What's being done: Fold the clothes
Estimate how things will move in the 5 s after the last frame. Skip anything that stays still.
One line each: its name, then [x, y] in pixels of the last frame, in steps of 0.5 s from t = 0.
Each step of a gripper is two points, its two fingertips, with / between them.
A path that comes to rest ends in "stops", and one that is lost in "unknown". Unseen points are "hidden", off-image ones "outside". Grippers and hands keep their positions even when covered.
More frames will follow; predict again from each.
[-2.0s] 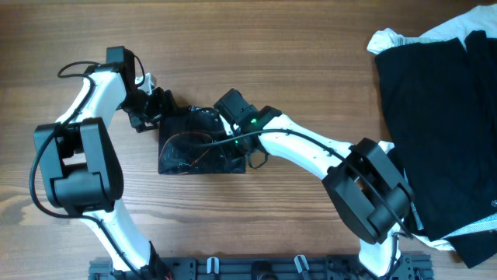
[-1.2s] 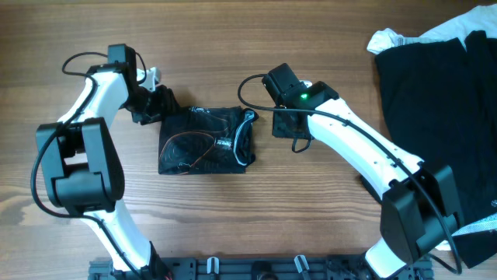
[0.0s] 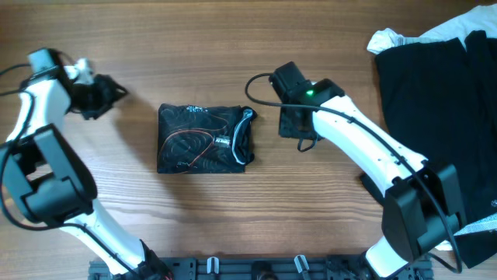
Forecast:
black shirt with orange line pattern: [205, 140] [205, 140] [205, 140] [186, 126] [153, 102] [141, 93] [141, 93] [141, 93] [134, 93] [117, 93] [54, 116]
robot's left gripper: [116, 104]/[130, 93] [161, 114]/[179, 106] [170, 120]/[179, 116] [172, 109]/[173, 108] [17, 106]/[18, 103] [57, 85]/[67, 71] [95, 85]/[110, 73] [85, 90]/[99, 77] [107, 84]/[116, 77] [75, 96]/[76, 96] [17, 146]/[16, 128]
robot's right gripper: [293, 125]/[310, 127] [302, 125]/[318, 128] stops

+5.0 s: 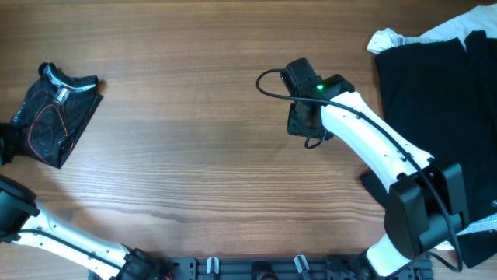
robot's left gripper: [17, 146]/[16, 128] [22, 105]/[32, 84] [167, 83]/[201, 81] [149, 130]/[186, 126] [133, 133]/[175, 133] [128, 142]/[172, 143] stops
robot's right gripper: [300, 125]/[318, 128] [277, 108]/[307, 114] [314, 95]/[349, 102] [325, 108]/[362, 113] [348, 136]/[389, 138] [345, 140]/[386, 143] [349, 145]/[391, 147] [343, 148]/[387, 139] [338, 150]/[381, 141] stops

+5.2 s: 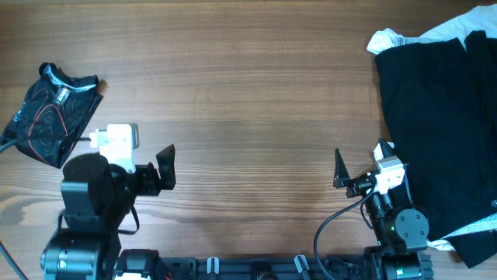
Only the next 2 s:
robot's left gripper: [126, 146]/[171, 147] [132, 155]/[173, 156] [132, 147]/[173, 150] stops

